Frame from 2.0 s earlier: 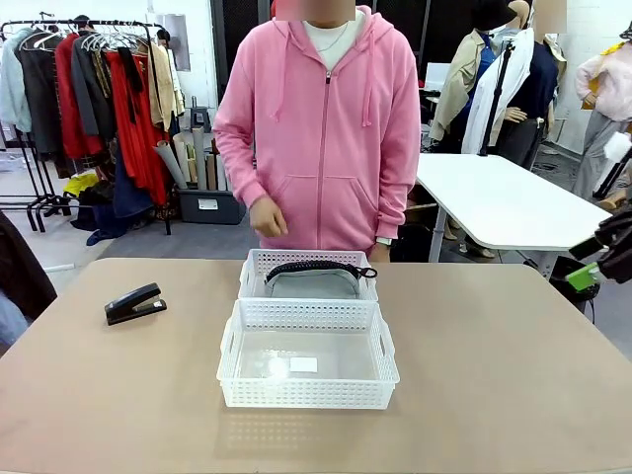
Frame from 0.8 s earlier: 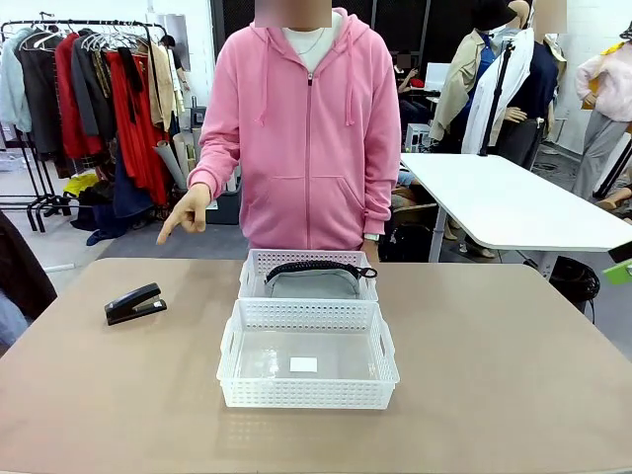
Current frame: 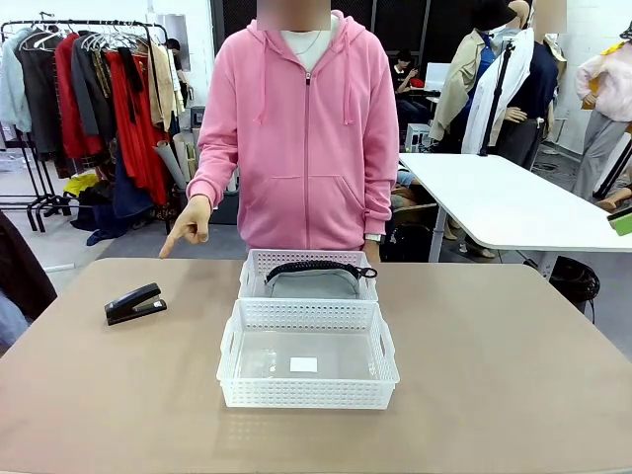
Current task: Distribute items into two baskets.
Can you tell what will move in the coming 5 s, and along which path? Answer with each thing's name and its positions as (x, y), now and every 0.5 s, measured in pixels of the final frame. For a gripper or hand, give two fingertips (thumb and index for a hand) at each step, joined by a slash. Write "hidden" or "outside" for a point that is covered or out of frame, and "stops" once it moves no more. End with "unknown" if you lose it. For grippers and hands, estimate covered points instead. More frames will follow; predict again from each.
hand on the left: (202, 240)/(161, 257) (202, 240)/(160, 256) (201, 240)/(160, 256) (206, 239)/(165, 255) (210, 237)/(168, 252) (210, 235)/(169, 250) (210, 236)/(169, 250) (210, 236)/(170, 251) (212, 236)/(172, 251) (213, 237)/(175, 251) (214, 237)/(178, 252)
hand on the right: (362, 265)/(367, 275) (363, 265)/(368, 275) (364, 266)/(369, 276) (371, 268)/(376, 277) (376, 269)/(381, 278) stops
robot's left gripper: outside outside outside outside (52, 207)/(29, 205) (93, 205)/(71, 198) (104, 241)/(88, 225) (108, 255)/(97, 237) (108, 254)/(96, 236) (122, 259)/(114, 239) (128, 280)/(126, 258)
robot's right gripper: (609, 225)/(613, 229) (599, 214)/(612, 209) stops

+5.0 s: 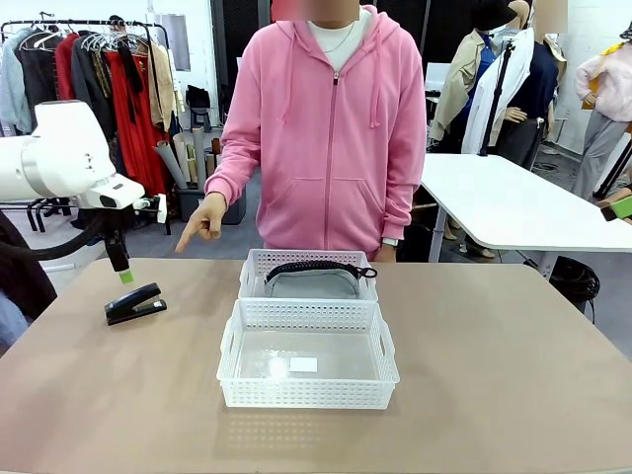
black stapler: (135, 305) (135, 305) (135, 305) (135, 305) (135, 305) (134, 304) (134, 304) (121, 284) (106, 255) (102, 236) (103, 237)
hand on the left: (214, 237)/(178, 252) (216, 238)/(180, 252) (216, 238)/(181, 253) (222, 242)/(191, 259) (246, 261)/(232, 271) (253, 272)/(246, 279) (259, 274)/(252, 281) (261, 272)/(254, 280) (262, 270)/(255, 277) (266, 267)/(259, 275) (281, 254)/(274, 263)
robot's left gripper: (128, 280)/(126, 258) (136, 289)/(137, 268) (138, 299)/(140, 278) (140, 309)/(141, 288) (140, 313)/(142, 294) (140, 315)/(141, 306) (139, 314)/(141, 306) (135, 305)/(136, 297) (112, 268)/(114, 260) (110, 250)/(111, 241) (112, 250)/(113, 242)

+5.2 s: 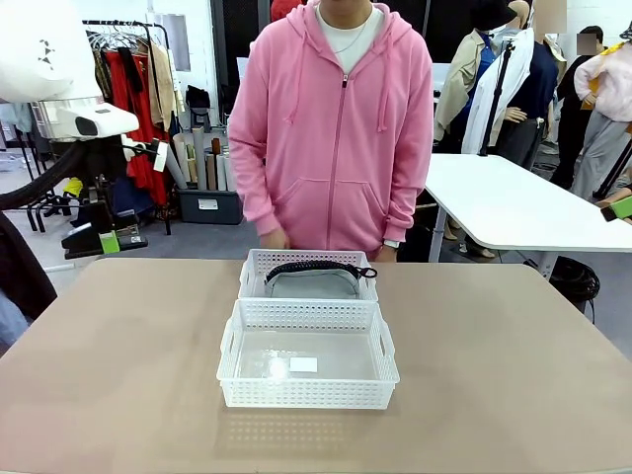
black stapler: (104, 237) (104, 237) (104, 237) (122, 242) (143, 249) (176, 258) (214, 269) (247, 289) (278, 311) (293, 329) (300, 337)
hand on the left: (287, 249)/(279, 259) (327, 233)/(311, 261) (324, 259)/(306, 292) (319, 258)/(302, 290) (316, 256)/(300, 288) (318, 254)/(302, 287) (321, 254)/(303, 287) (324, 252)/(307, 285) (327, 249)/(311, 282) (301, 210)/(286, 232) outside
hand on the right: (378, 270)/(383, 279) (377, 269)/(382, 278) (371, 265)/(376, 275) (368, 265)/(373, 275) (366, 265)/(371, 275) (367, 265)/(372, 275) (374, 267)/(379, 277) stops
robot's left gripper: (112, 250)/(113, 242) (112, 250)/(113, 242) (112, 250)/(113, 242) (113, 251)/(114, 243) (154, 261)/(156, 253) (184, 271)/(187, 262) (225, 285)/(227, 275) (258, 299)/(261, 288) (286, 327)/(289, 316) (301, 343)/(303, 331) (307, 350)/(308, 339)

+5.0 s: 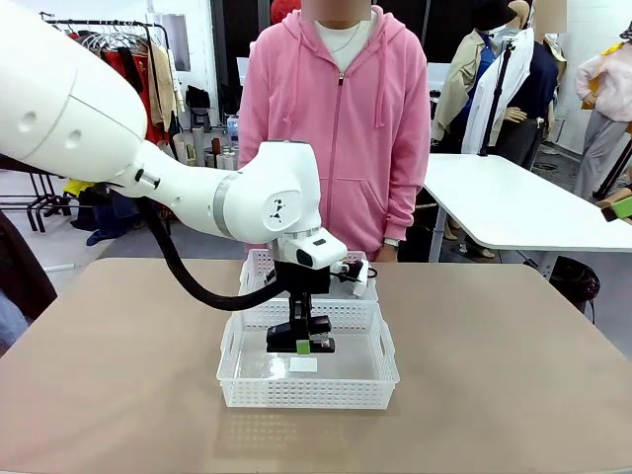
black stapler: (300, 337) (301, 346) (301, 350) (301, 353) stops
hand on the right: (378, 269)/(383, 278) (383, 269)/(388, 279) (386, 270)/(391, 279) (389, 270)/(394, 279) (392, 270)/(396, 279) (389, 269)/(394, 279) (386, 269)/(391, 278) (384, 269)/(389, 278) stops
robot's left gripper: (307, 350)/(308, 339) (307, 358)/(309, 347) (308, 359)/(311, 348) (308, 359)/(310, 348) (306, 360)/(312, 337) (302, 343)/(307, 316) (302, 343)/(306, 316) (303, 342)/(307, 315) (303, 342)/(307, 315) (301, 333)/(302, 305) (250, 311)/(249, 282)

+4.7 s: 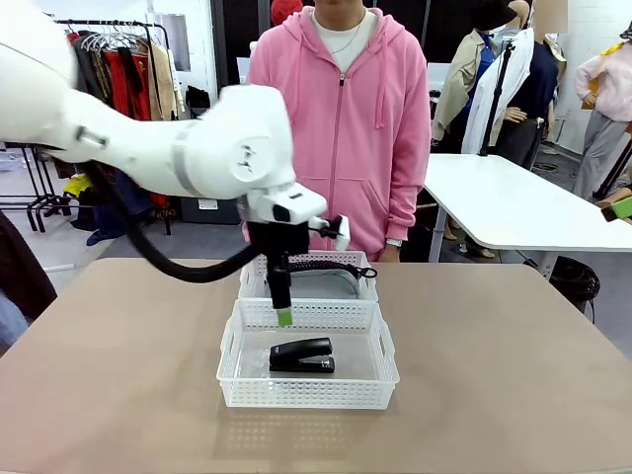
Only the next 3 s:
robot's left gripper: (289, 323)/(289, 295) (219, 300)/(217, 271) (168, 294)/(164, 263) (164, 300)/(161, 269) (76, 258)/(76, 239) (14, 194)/(22, 191) (10, 158)/(15, 164)

